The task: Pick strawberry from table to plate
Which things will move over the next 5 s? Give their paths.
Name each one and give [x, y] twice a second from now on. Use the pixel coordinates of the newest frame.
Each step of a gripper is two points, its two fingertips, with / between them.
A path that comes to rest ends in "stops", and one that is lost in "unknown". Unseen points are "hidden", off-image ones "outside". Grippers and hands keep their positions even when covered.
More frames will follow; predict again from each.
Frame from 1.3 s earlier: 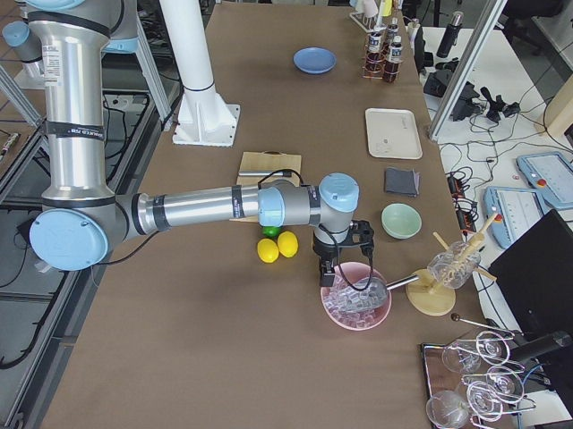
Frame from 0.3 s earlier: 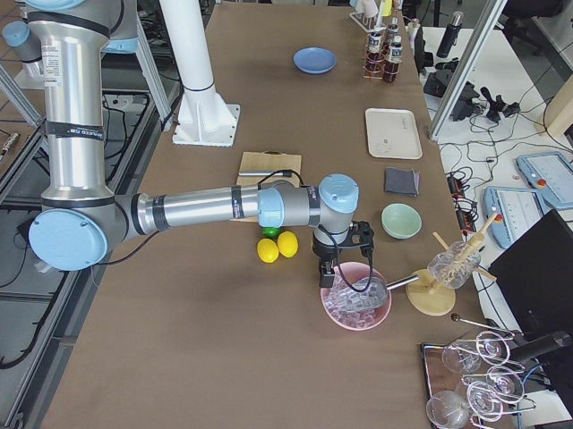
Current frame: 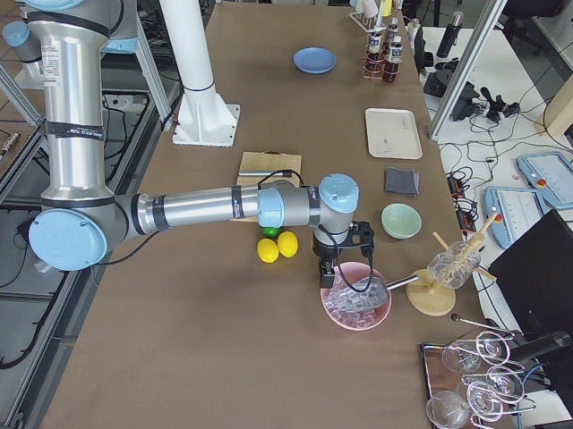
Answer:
blue plate: [314, 60] [314, 60] [314, 60] [314, 60] [314, 60] [314, 60] [314, 60] [315, 60] [317, 64] [319, 71] [324, 93]
robot's left gripper: outside outside outside outside [333, 2]/[328, 6] [327, 30]/[323, 35] [319, 48]/[316, 52] [317, 53]/[314, 56] [316, 56]/[315, 57] [326, 61]/[325, 61] [337, 81]/[337, 81]
robot's right gripper: [320, 256]/[323, 285] [320, 257]/[323, 286] [320, 257]/[323, 285] [324, 254]/[327, 282] [337, 241]/[342, 268] [339, 234]/[344, 261] stops

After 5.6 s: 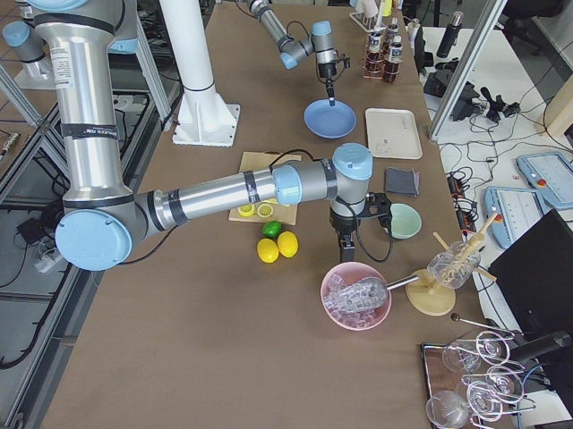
robot's left gripper: [331, 108]/[331, 108] [329, 113]/[329, 114] [327, 113]/[327, 113] [327, 111]/[326, 112] [337, 78]/[335, 83] [347, 34]/[342, 40] [346, 4]/[339, 8] [335, 5]/[329, 8] stops
robot's right gripper: [339, 233]/[344, 260] [340, 233]/[344, 260] [341, 231]/[346, 257] [343, 226]/[348, 253] [351, 208]/[354, 232] [353, 188]/[353, 208] [354, 182]/[353, 201] [351, 189]/[350, 209] [346, 195]/[345, 212] [347, 202]/[346, 218] [345, 205]/[344, 214]

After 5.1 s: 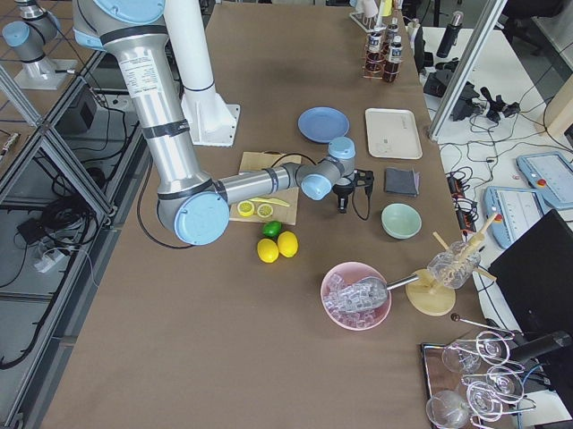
small red strawberry: [342, 210] [344, 189] [339, 164] [332, 139] [326, 114] [322, 119] stops
robot's left gripper: [331, 5]/[326, 8] [330, 6]/[325, 9] [324, 6]/[319, 10] [322, 4]/[318, 9] outside/[316, 2] outside/[310, 0] outside/[307, 0] outside/[304, 0] stops
robot's right gripper: [344, 205]/[343, 211] [346, 185]/[346, 192] [349, 149]/[348, 155] [340, 120]/[338, 126] [330, 113]/[328, 118] [325, 120]/[323, 125] [322, 123]/[320, 127] [325, 113]/[321, 126] [339, 103]/[335, 118] [352, 137]/[352, 154] [346, 190]/[352, 211]

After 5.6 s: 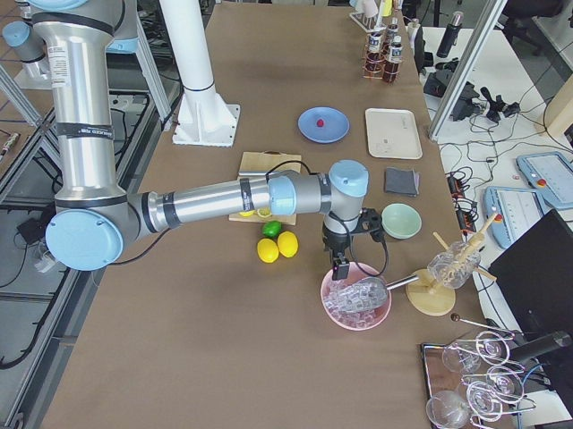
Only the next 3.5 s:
robot's right gripper: [328, 251]/[336, 278] [316, 284]/[324, 315] [318, 279]/[324, 310] [315, 282]/[320, 314] [312, 284]/[316, 317] [309, 285]/[312, 318] stops

